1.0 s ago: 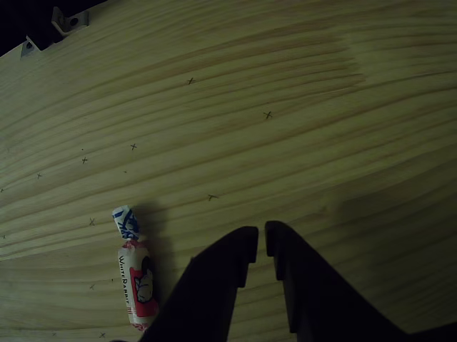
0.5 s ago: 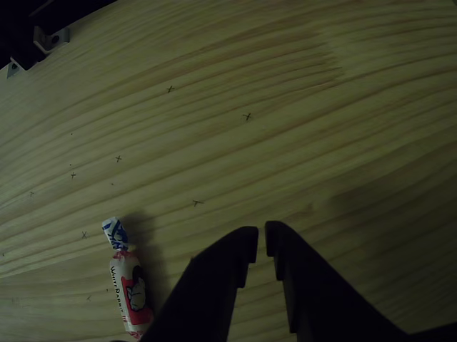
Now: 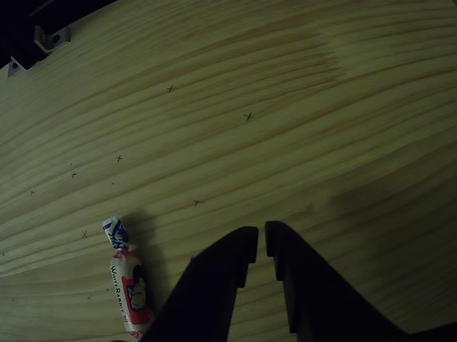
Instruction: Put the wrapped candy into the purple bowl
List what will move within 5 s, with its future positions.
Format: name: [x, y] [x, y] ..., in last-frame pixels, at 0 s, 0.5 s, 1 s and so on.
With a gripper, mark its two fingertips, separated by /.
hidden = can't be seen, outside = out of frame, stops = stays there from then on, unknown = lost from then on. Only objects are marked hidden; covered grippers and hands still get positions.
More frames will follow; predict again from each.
White Rabbit wrapped candy: [130, 291] [132, 290] [133, 271] [192, 251] [239, 211] [236, 196] [212, 211] [218, 216] [245, 225] stops
black gripper: [253, 229]/[271, 224] [253, 229]/[271, 224] [253, 229]/[271, 224] [253, 230]/[271, 225] [226, 228]/[272, 226] [179, 227]/[272, 226] [167, 227]/[271, 225] [179, 227]/[271, 225] [221, 227]/[271, 225] stops

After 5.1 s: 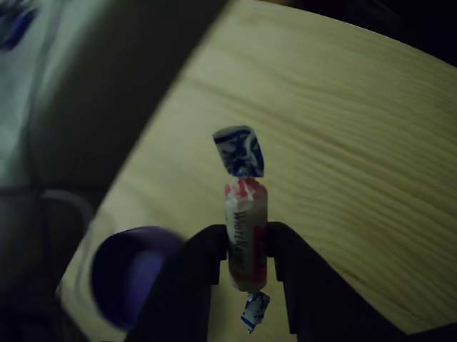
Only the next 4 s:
White Rabbit wrapped candy: [246, 226] [246, 226] [245, 226] [244, 228] [239, 248] [60, 316] hidden hidden hidden
black gripper: [222, 227]/[271, 225] [222, 227]/[271, 225] [221, 227]/[271, 225] [217, 227]/[271, 225] [231, 228]/[271, 225] [253, 229]/[271, 224] stops

